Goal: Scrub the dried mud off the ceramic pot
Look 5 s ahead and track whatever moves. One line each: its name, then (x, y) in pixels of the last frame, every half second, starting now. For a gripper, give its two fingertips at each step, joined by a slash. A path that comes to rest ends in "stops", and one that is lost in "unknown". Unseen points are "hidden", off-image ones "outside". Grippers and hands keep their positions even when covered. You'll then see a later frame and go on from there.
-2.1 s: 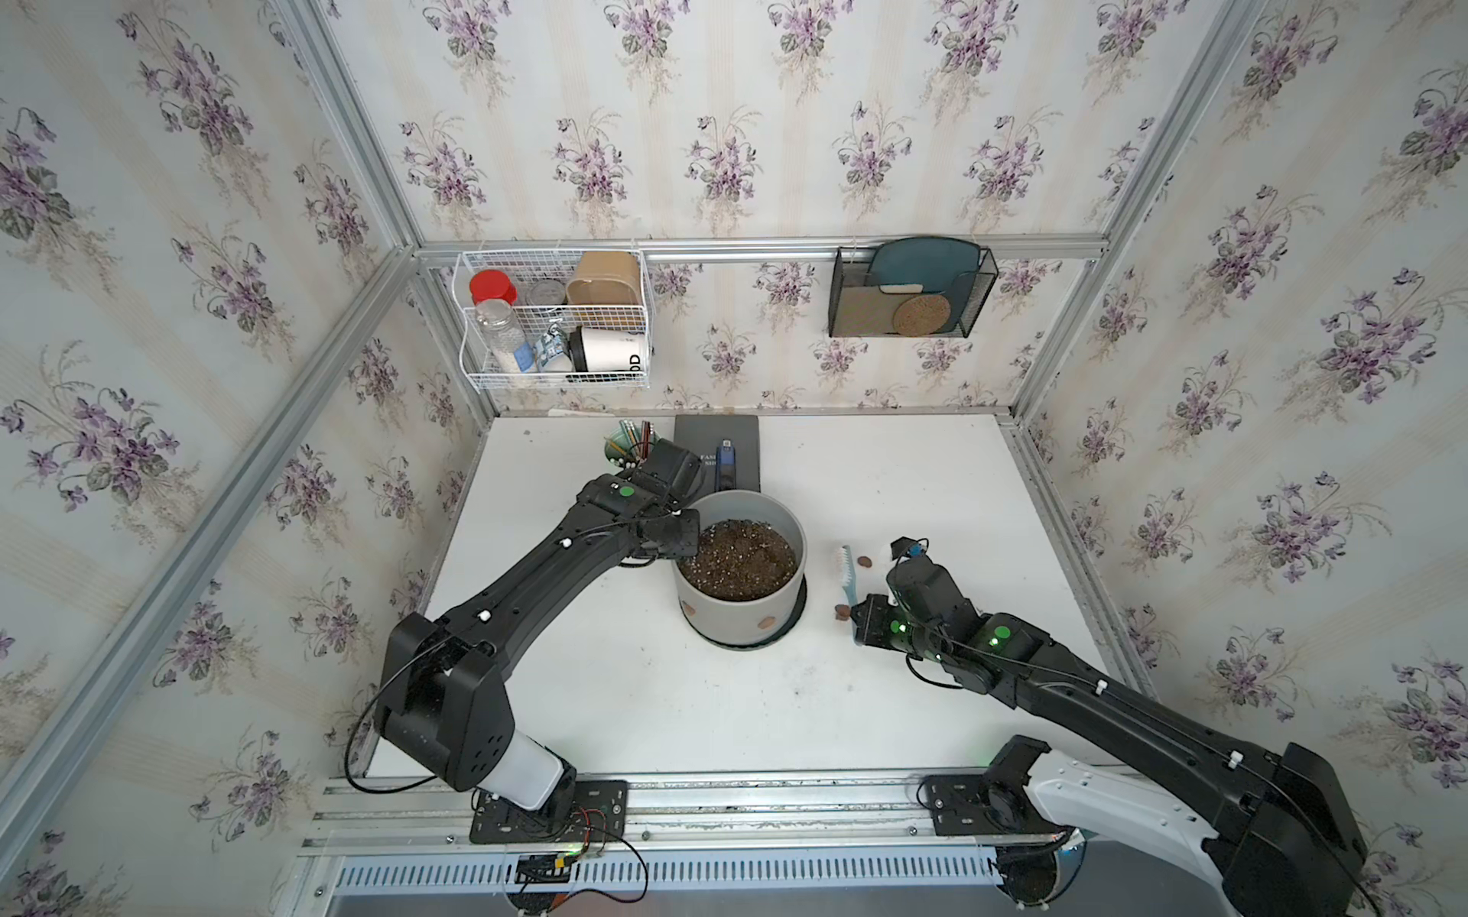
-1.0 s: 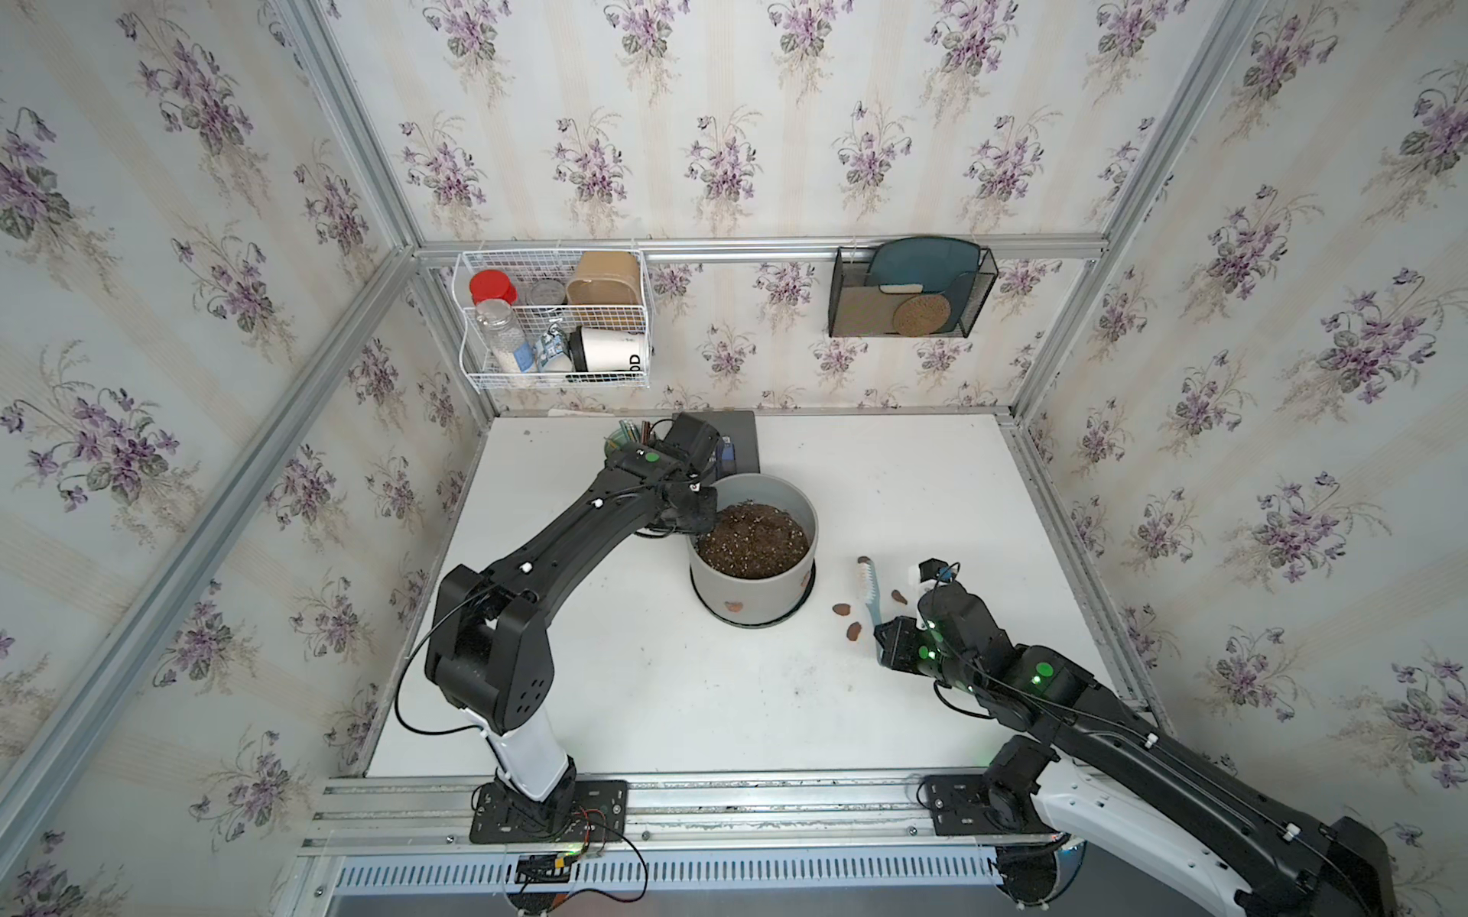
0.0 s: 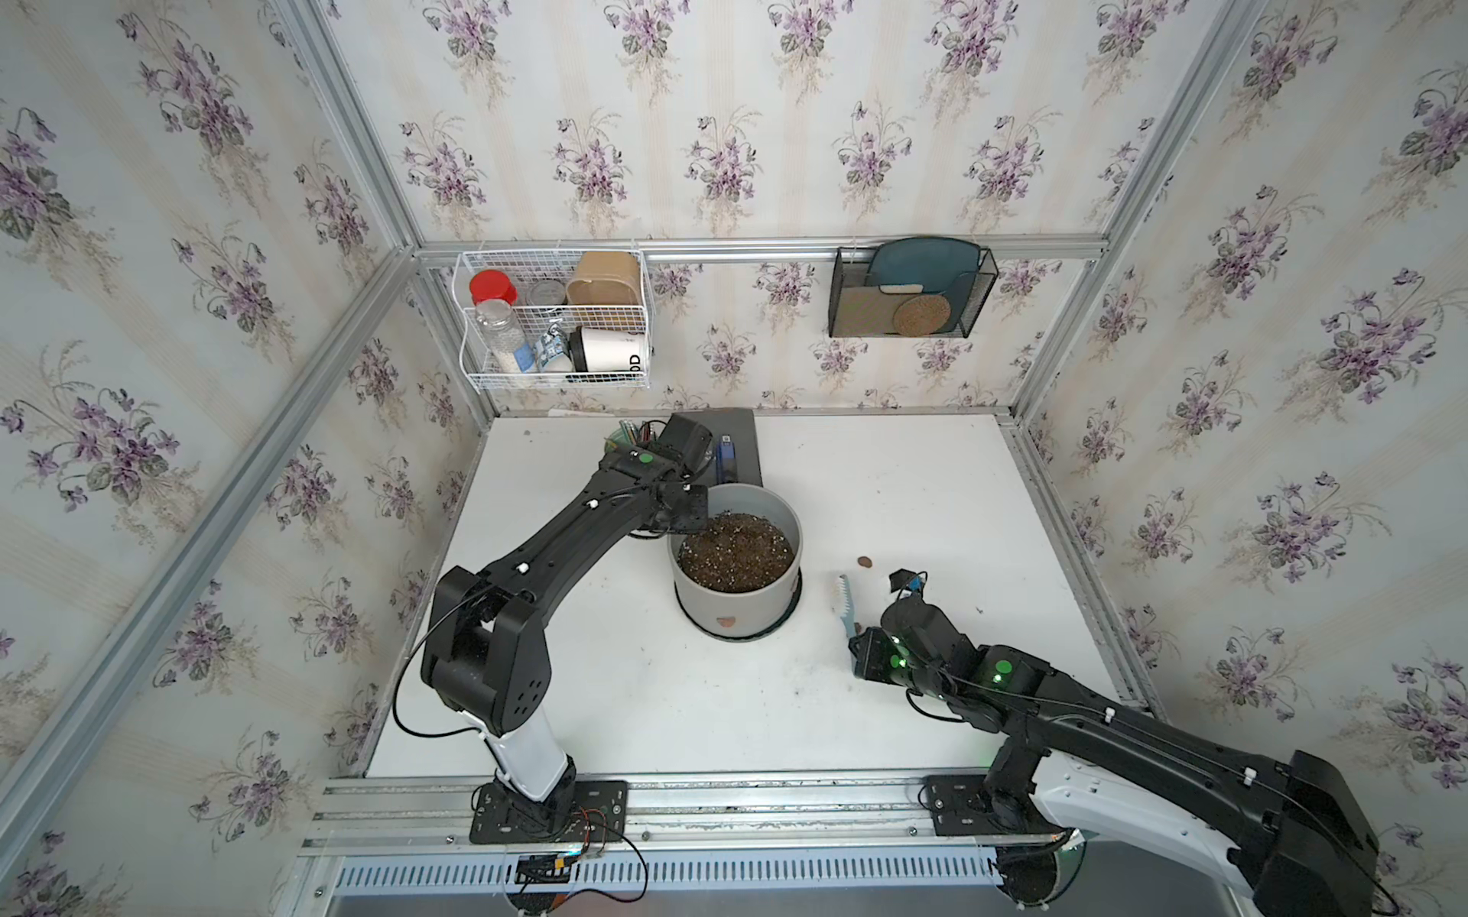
light blue scrub brush: (851, 617) (846, 613) (834, 613) (828, 609) (828, 602) (830, 612) (833, 609) (850, 600) (886, 607) (887, 604) (873, 611)
robot's left gripper: (676, 522)/(692, 521) (677, 550)/(683, 549) (684, 544)/(702, 543) (686, 542)/(697, 542) (682, 546)/(688, 546) (681, 553)/(687, 554) (687, 556)/(693, 557) (687, 556)/(693, 557) (687, 556)/(693, 557) (684, 554)/(698, 557) (691, 525)/(713, 528)
robot's right gripper: (852, 643)/(854, 644) (849, 638)/(850, 638) (831, 634)/(833, 634) (826, 630)/(828, 630) (824, 625)/(825, 625) (831, 635)/(832, 635) (824, 630)/(826, 630) (853, 619)/(854, 619) (887, 641)/(889, 642) (891, 628)/(893, 629) (867, 635)/(869, 635)

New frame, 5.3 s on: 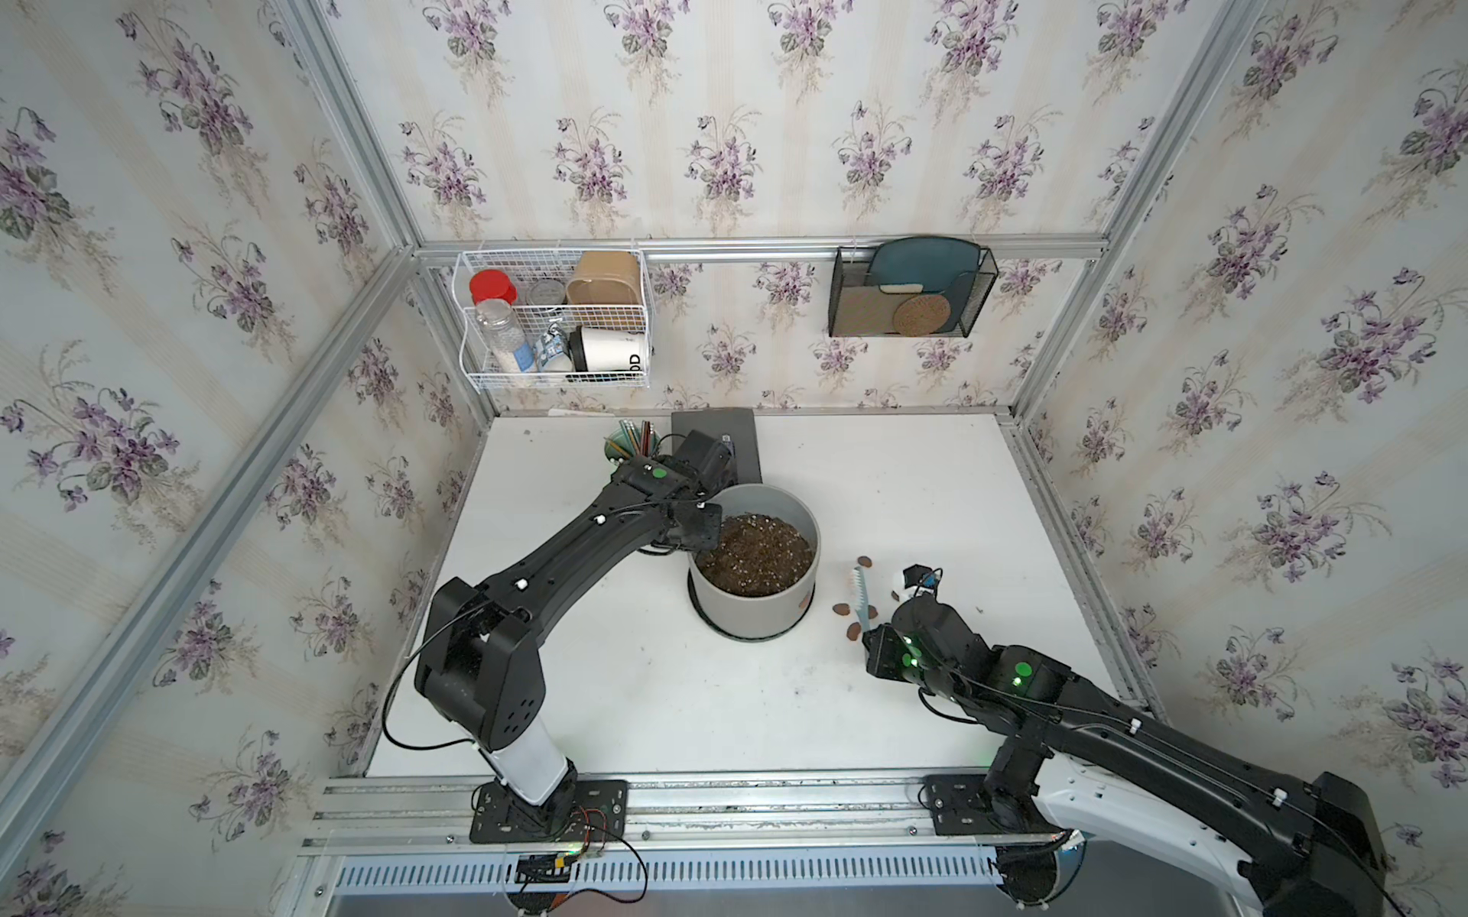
light blue scrub brush: (865, 614) (851, 617) (845, 622) (841, 627) (840, 629) (842, 630) (839, 626) (832, 621) (825, 615) (847, 608) (869, 598)
robot's right gripper: (866, 638)/(868, 638) (852, 642)/(854, 643) (843, 652)/(845, 652) (842, 652)/(843, 652) (841, 653)/(843, 654) (841, 651)/(843, 652) (846, 646)/(847, 646) (819, 636)/(821, 636) (819, 637)/(821, 637) (846, 624)/(848, 625) (869, 627)/(871, 627)

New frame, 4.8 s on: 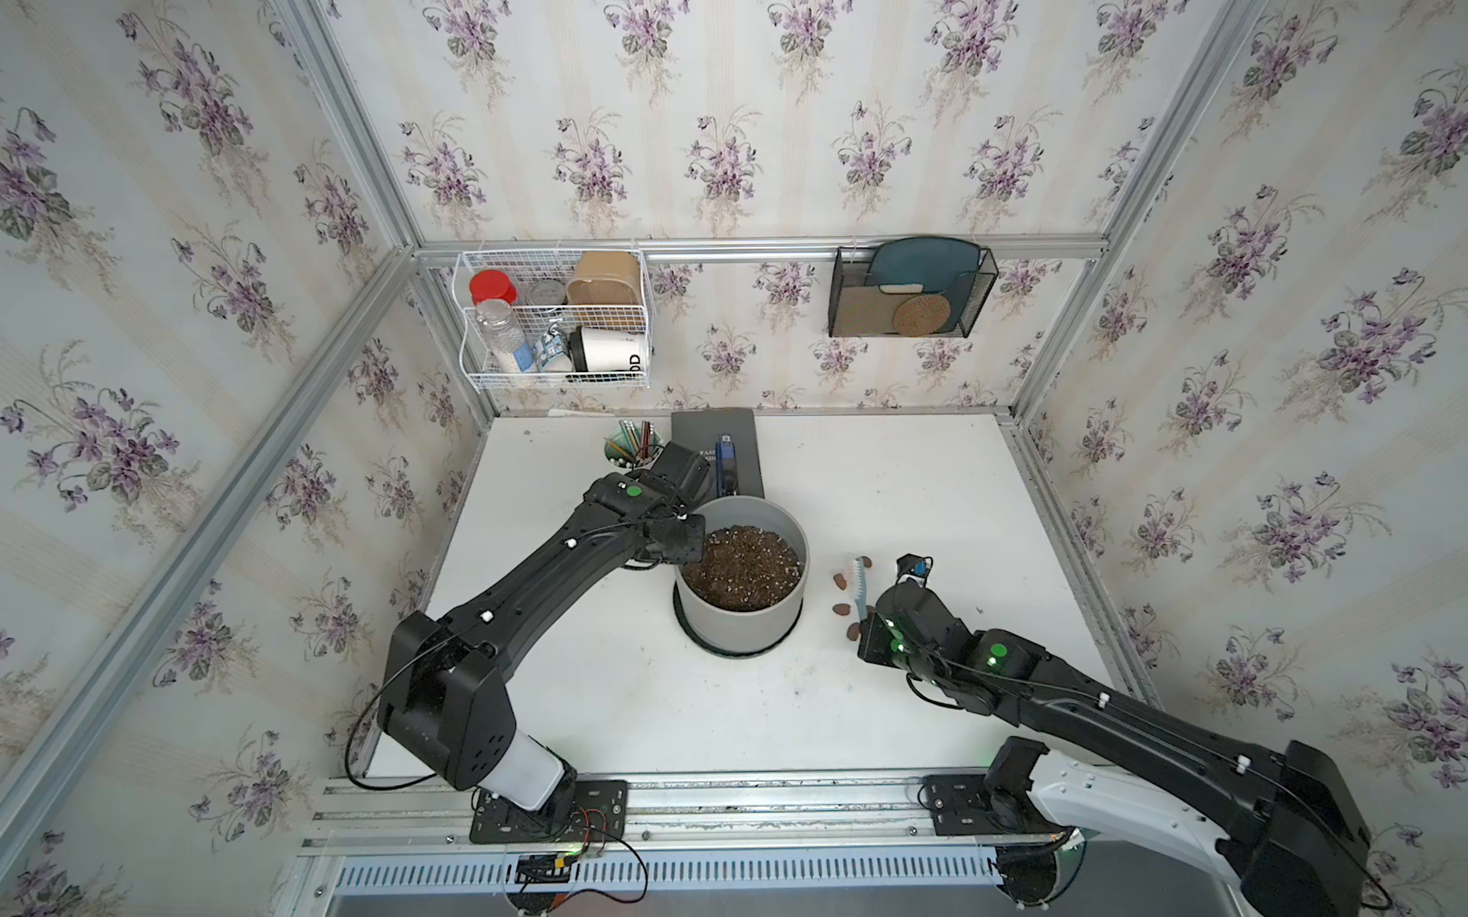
light blue scrub brush: (865, 603) (868, 595) (854, 601) (842, 611) (877, 597) (936, 630) stops
robot's left gripper: (678, 550)/(684, 550) (678, 550)/(684, 550) (676, 548)/(694, 548) (676, 550)/(691, 550) (675, 550)/(690, 550) (667, 545)/(684, 545) (660, 553)/(678, 552) (660, 552)/(678, 551) (659, 554)/(677, 553) (654, 546)/(674, 545) (574, 480)/(635, 478)
robot's right gripper: (863, 625)/(864, 626) (872, 613)/(875, 613) (857, 629)/(859, 629) (833, 638)/(835, 639) (881, 606)/(883, 607) (927, 647)/(929, 649) (923, 649)/(925, 650) (925, 648)/(927, 649) (922, 652)/(935, 659) (908, 617)/(944, 633) (900, 558)/(956, 572)

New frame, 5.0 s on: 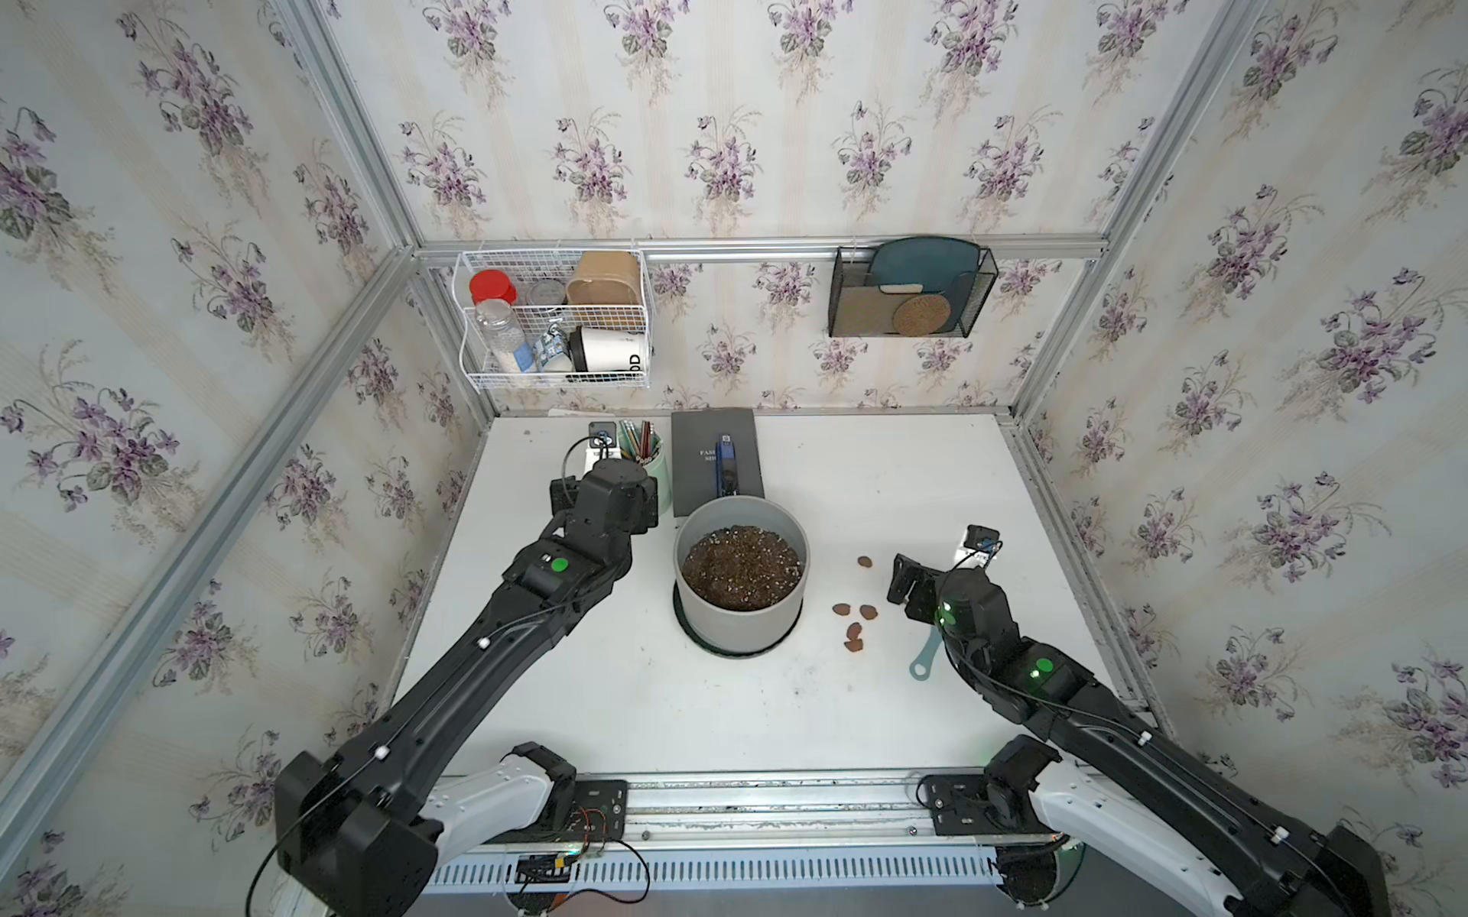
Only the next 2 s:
robot's left gripper: (574, 480)/(635, 478) (528, 535)/(578, 527) (536, 542)/(589, 534) (544, 536)/(597, 531) (544, 533)/(596, 528)
robot's right gripper: (900, 558)/(956, 572) (1000, 568)/(1056, 601) (960, 523)/(1015, 539) (951, 525)/(1007, 537) (946, 519)/(1002, 529)

